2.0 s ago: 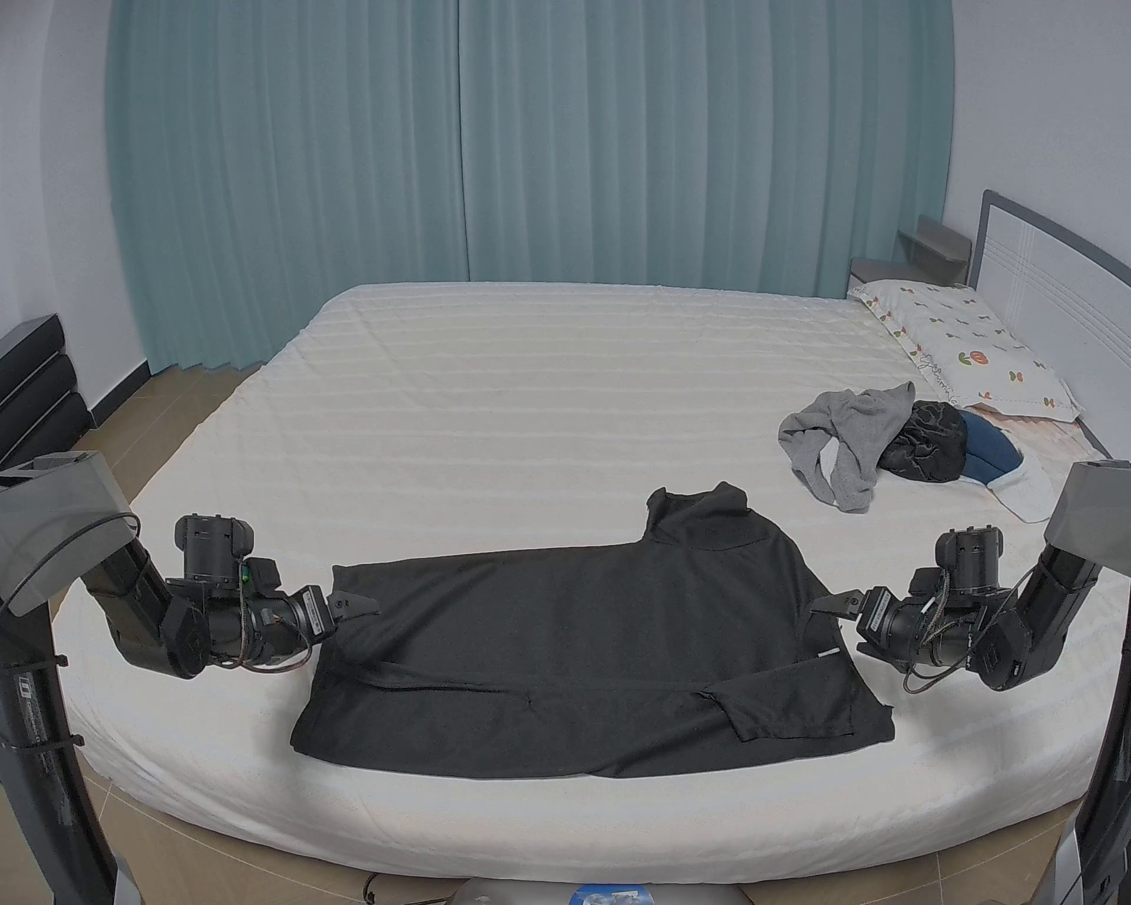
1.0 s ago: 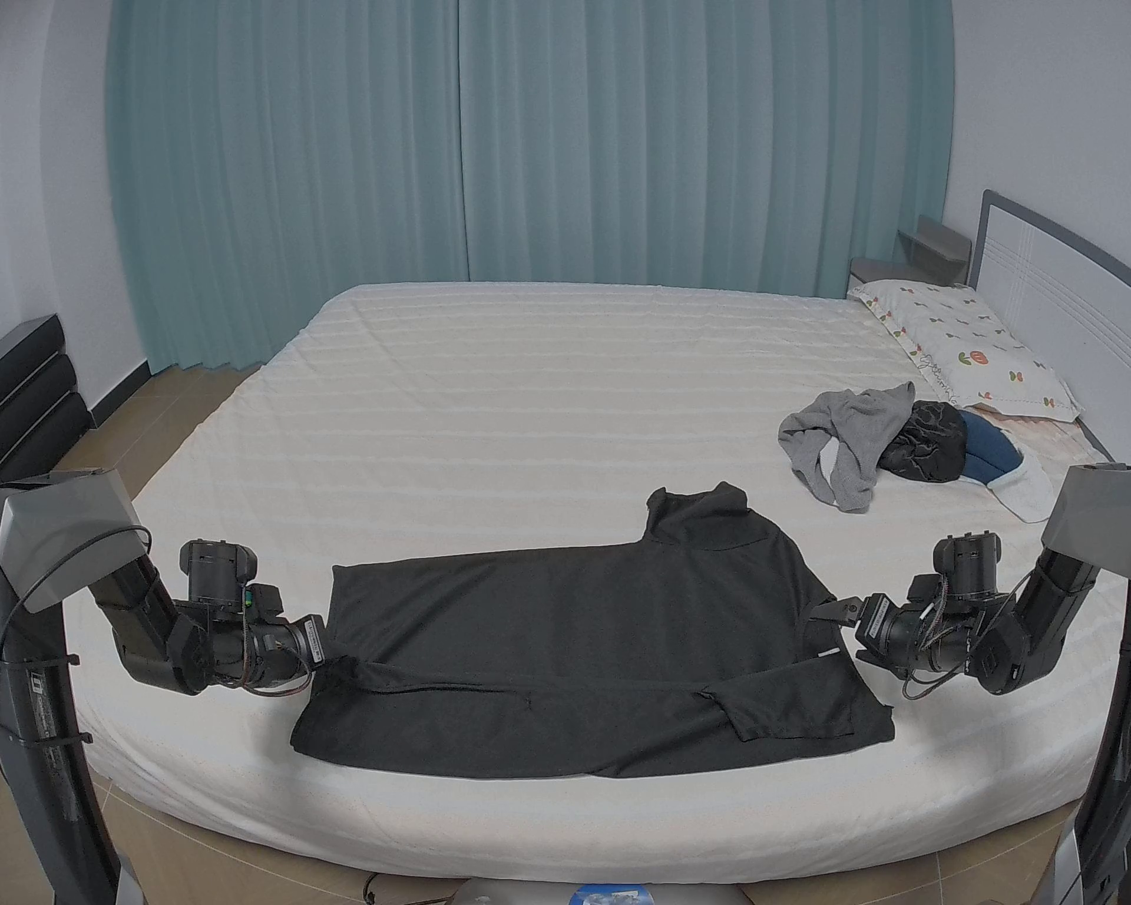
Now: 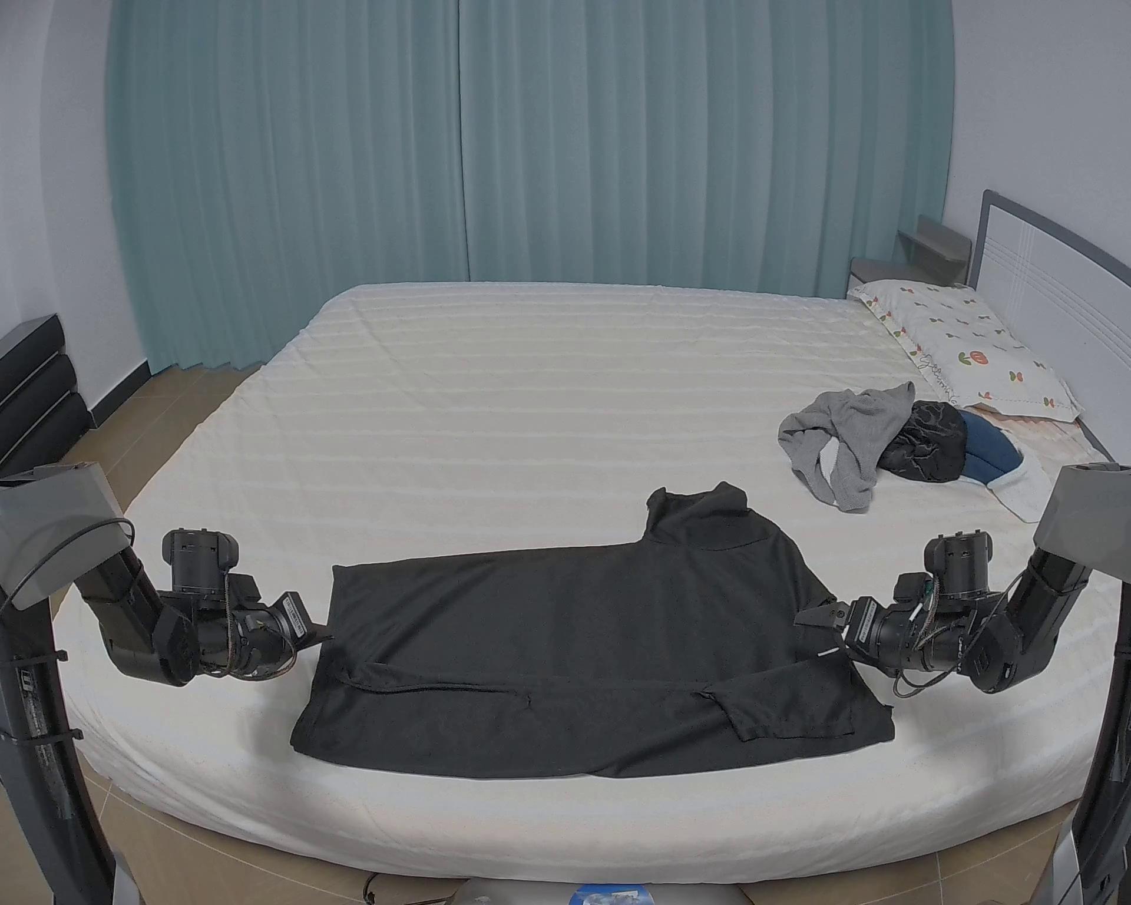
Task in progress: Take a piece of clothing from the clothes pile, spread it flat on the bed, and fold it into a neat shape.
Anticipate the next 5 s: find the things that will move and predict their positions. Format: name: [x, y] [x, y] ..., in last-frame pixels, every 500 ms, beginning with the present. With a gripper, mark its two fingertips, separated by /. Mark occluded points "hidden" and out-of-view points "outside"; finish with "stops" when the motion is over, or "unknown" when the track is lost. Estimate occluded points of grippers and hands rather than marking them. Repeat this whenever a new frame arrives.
robot's left gripper: [326, 635]/[329, 633] [323, 634]/[326, 632] [323, 631]/[326, 629] [323, 629]/[326, 627] [317, 648]/[355, 622] [321, 663]/[379, 637] [338, 686]/[403, 662] [338, 645]/[389, 596] [324, 641]/[375, 597] [337, 647]/[391, 611] [340, 651]/[378, 629]
robot's right gripper: [801, 611]/[846, 644] [801, 608]/[847, 634] [802, 636]/[847, 655] [831, 655]/[834, 656] stops

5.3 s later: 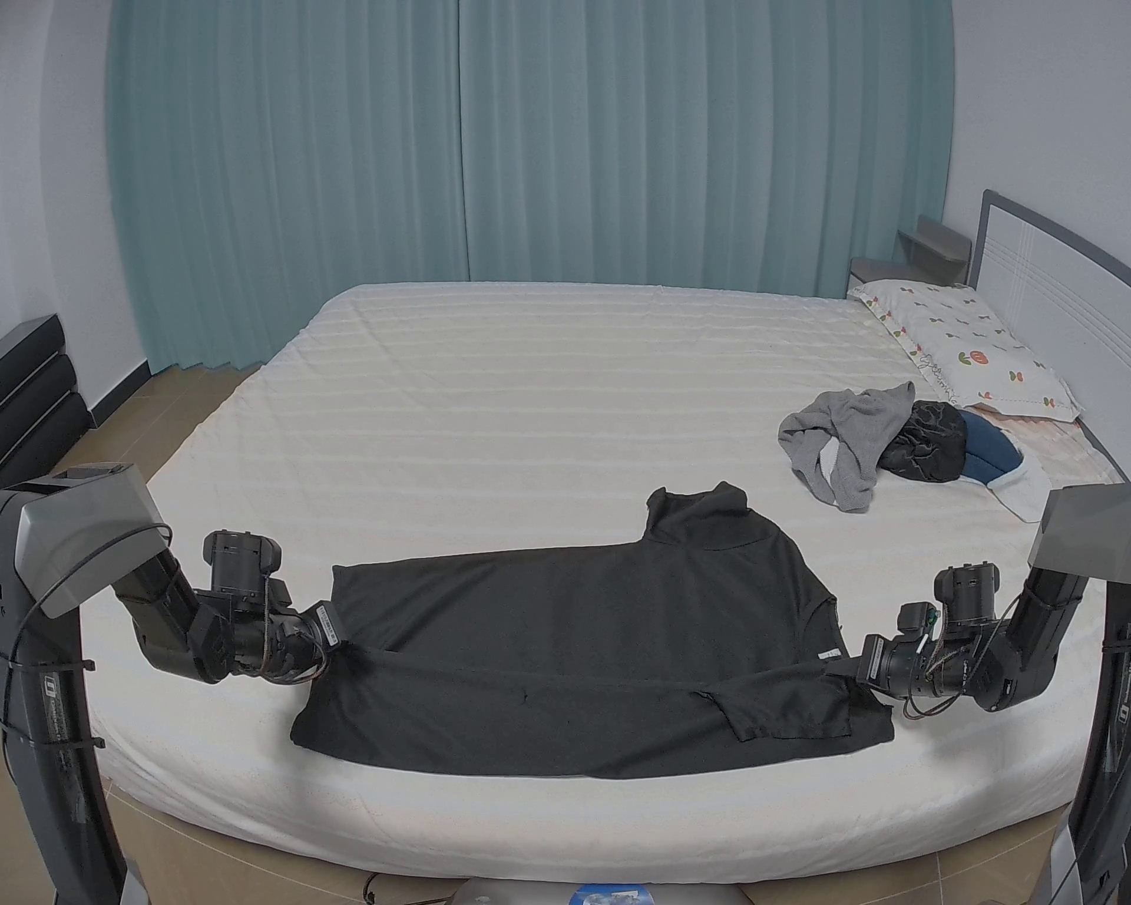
black short-sleeved shirt: [604, 651] [604, 651] [604, 651] [604, 652] [603, 652] [603, 652] [604, 652] [604, 652] [604, 656] [604, 672] [604, 679]
robot's left gripper: [346, 644]/[350, 642] [331, 641]/[334, 638] [313, 646]/[317, 643] [302, 668]/[306, 666] [290, 680]/[293, 677] [298, 687]/[302, 685] [320, 664]/[324, 662] [331, 668]/[338, 664] [308, 686]/[361, 644] [300, 666]/[346, 615] [293, 630]/[337, 577]
robot's right gripper: [830, 660]/[833, 662] [835, 654]/[838, 655] [851, 640]/[853, 641] [868, 643]/[870, 645] [886, 634]/[888, 636] [883, 643]/[885, 644] [860, 641]/[862, 643] [839, 648]/[847, 652] [833, 627]/[868, 654] stops

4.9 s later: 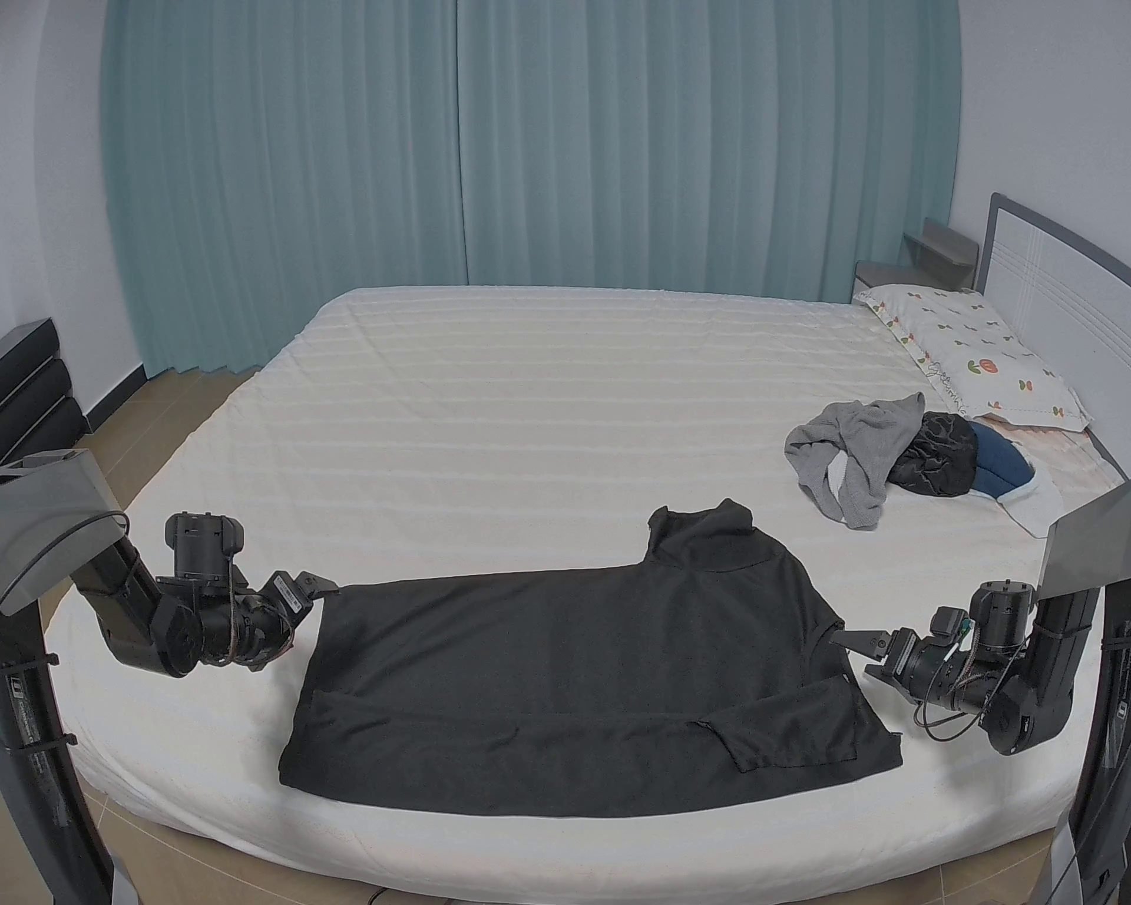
robot's left gripper: [291, 643]/[336, 591] [322, 590]/[367, 547] [325, 595]/[373, 557] [342, 581]/[351, 574] [337, 568]/[340, 566] [332, 562]/[334, 559] [330, 565]/[332, 563] [324, 558]/[327, 555] [313, 543]/[315, 540] [306, 534]/[309, 531] [305, 553]/[308, 551]
robot's right gripper: [838, 629]/[870, 660] [838, 627]/[868, 663] [833, 632]/[863, 667] [831, 629]/[862, 664] [829, 576]/[863, 612] [784, 514]/[826, 551] [772, 529]/[797, 548] [790, 529]/[792, 531] [804, 513]/[806, 515] [815, 503]/[817, 505] [818, 524]/[820, 526]

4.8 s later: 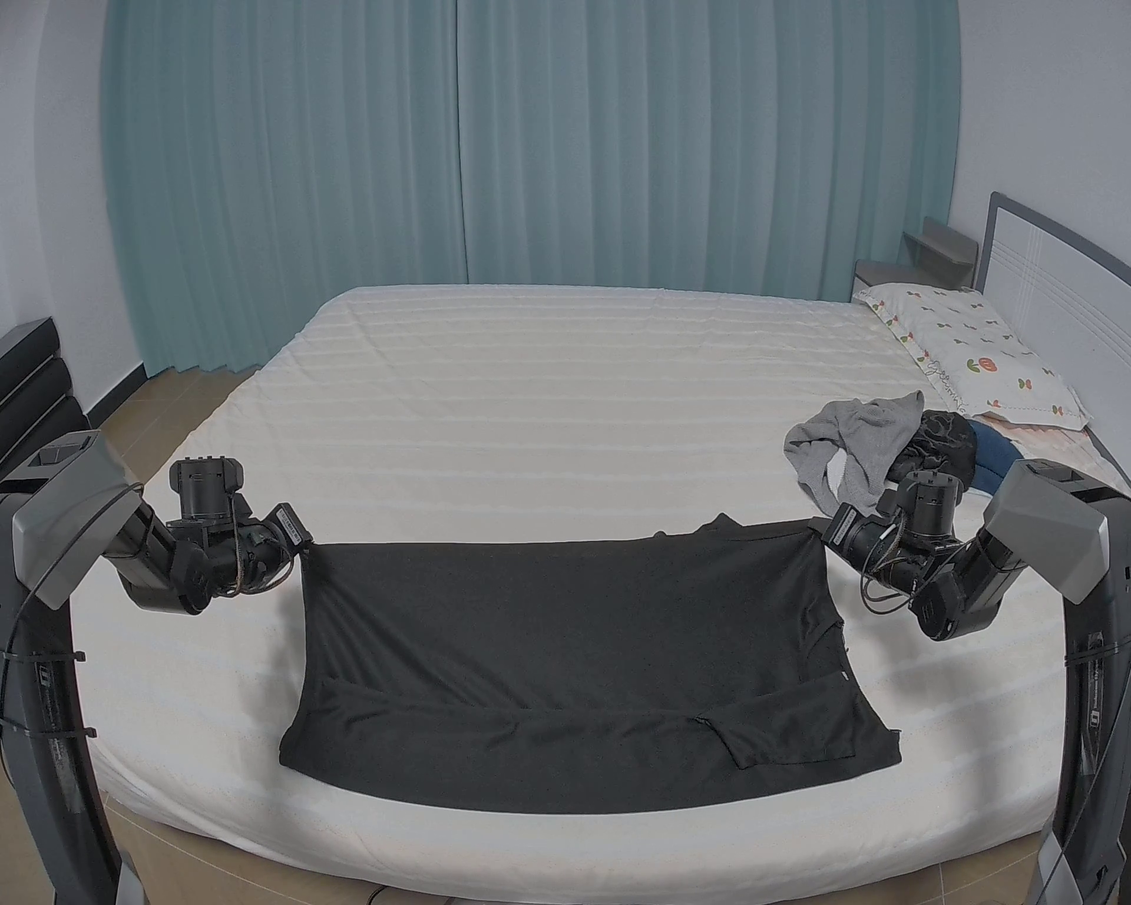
black short-sleeved shirt: [585, 666] [593, 682] [599, 696] [599, 705] stops
robot's left gripper: [306, 541]/[308, 539] [304, 573]/[307, 571] [299, 597]/[302, 595] [294, 627]/[297, 625] [294, 663]/[298, 662] [269, 679]/[328, 661] [283, 636]/[332, 597] [308, 638]/[353, 605] [315, 624]/[318, 621] stops
robot's right gripper: [818, 514]/[820, 516] [819, 538]/[821, 540] [821, 573]/[823, 575] [839, 603]/[841, 605] [846, 650]/[848, 652] [831, 626]/[868, 654] [827, 584]/[860, 624] [830, 585]/[861, 630] [825, 584]/[856, 628] [837, 607]/[839, 609] [845, 599]/[847, 602]

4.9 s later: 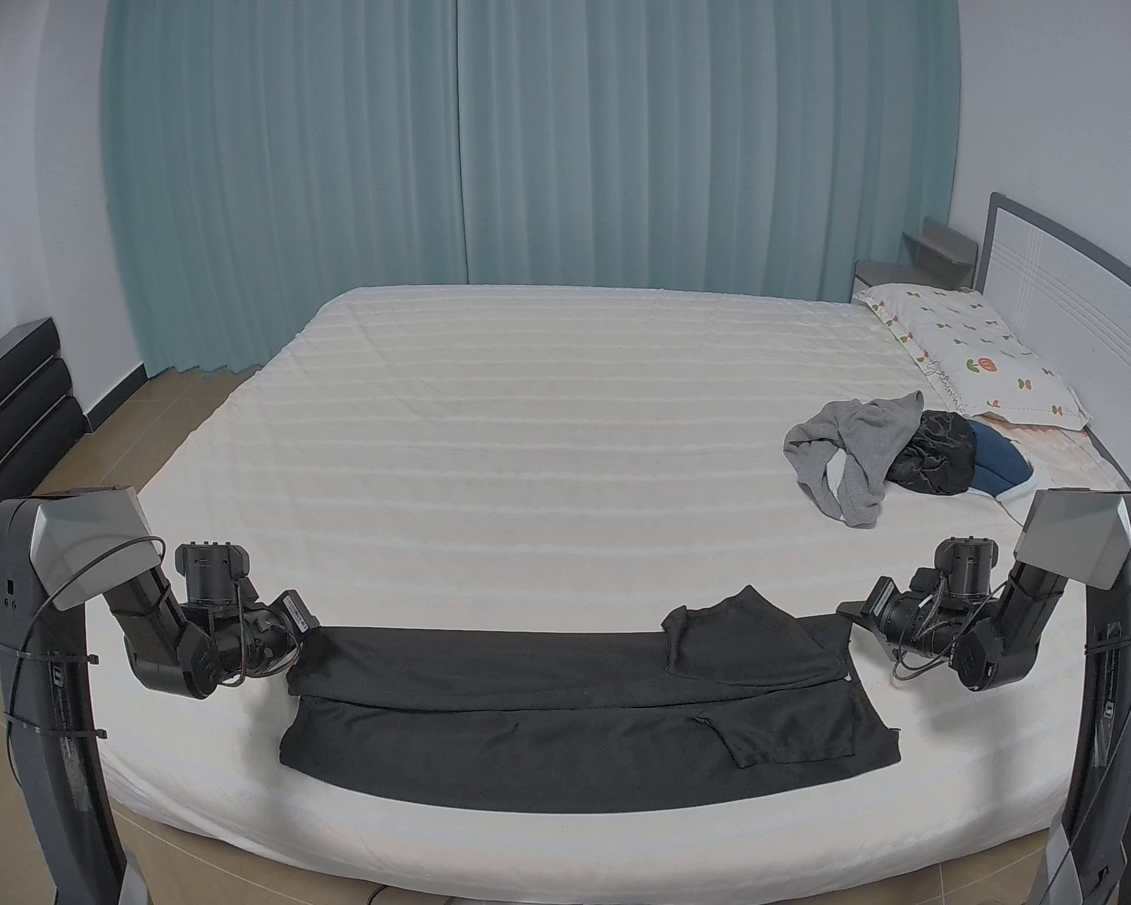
robot's left gripper: [312, 624]/[315, 622] [311, 627]/[317, 622] [293, 644]/[338, 603] [294, 640]/[336, 595] [294, 640]/[336, 595] [294, 641]/[337, 596] [294, 641]/[337, 596] [294, 641]/[337, 596] [292, 645]/[335, 600] [277, 674]/[323, 628] [293, 684]/[336, 645]
robot's right gripper: [845, 600]/[846, 603] [848, 596]/[850, 599] [834, 547]/[863, 592] [788, 582]/[822, 618] [787, 621]/[811, 638] [805, 633]/[807, 634] [817, 646]/[819, 647] [824, 674]/[826, 674] [819, 672]/[841, 678] [821, 619]/[859, 651] [806, 639]/[848, 683]

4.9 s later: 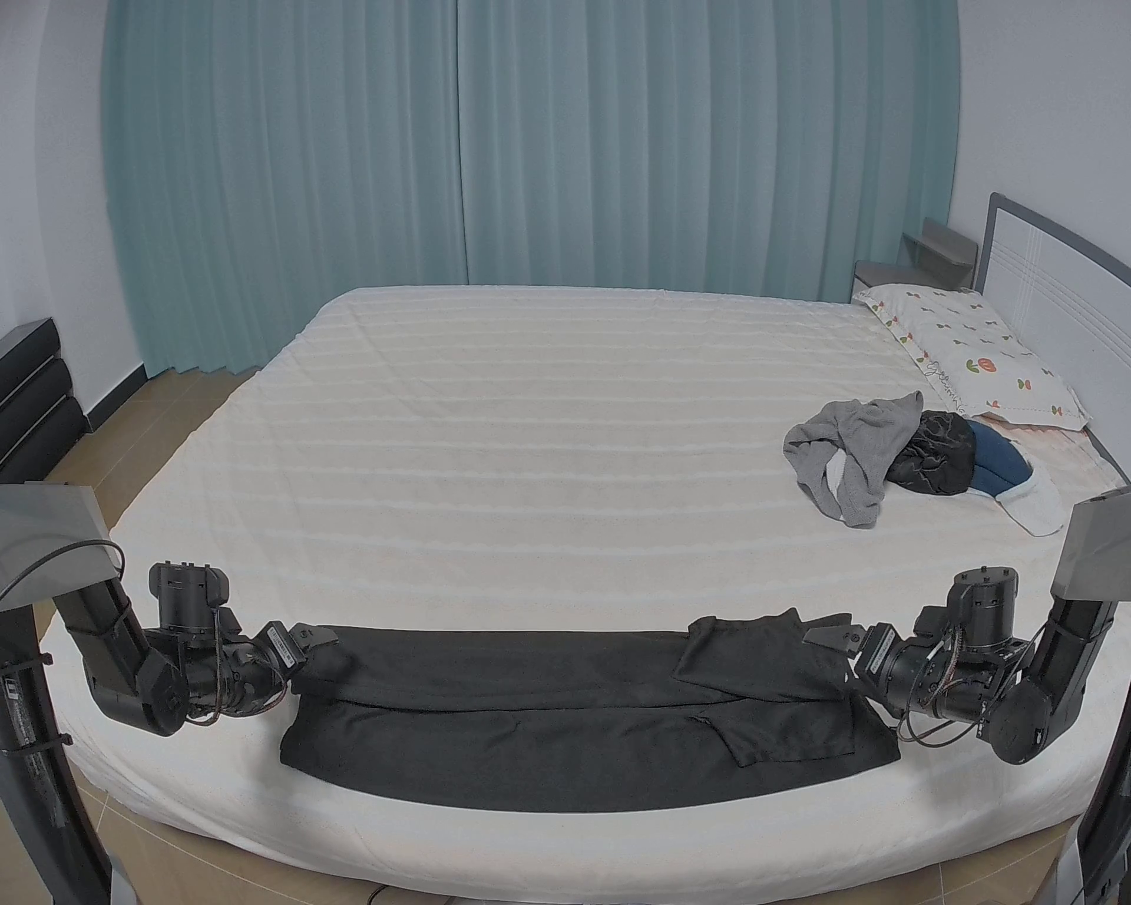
robot's left gripper: [285, 684]/[333, 639] [308, 654]/[310, 652] [307, 649]/[309, 646] [306, 647]/[308, 644] [304, 640]/[306, 637] [296, 551]/[299, 548] [305, 643]/[308, 641] [312, 684]/[319, 680] [285, 651]/[335, 614] [307, 638]/[353, 595] [317, 623]/[319, 621]
robot's right gripper: [811, 628]/[850, 673] [789, 651]/[835, 701] [781, 635]/[824, 691] [799, 659]/[808, 670] [806, 648]/[809, 651] [821, 545]/[823, 548] [823, 646]/[826, 648] [815, 680]/[826, 688] [826, 589]/[869, 635] [830, 583]/[864, 633] [838, 584]/[870, 634]

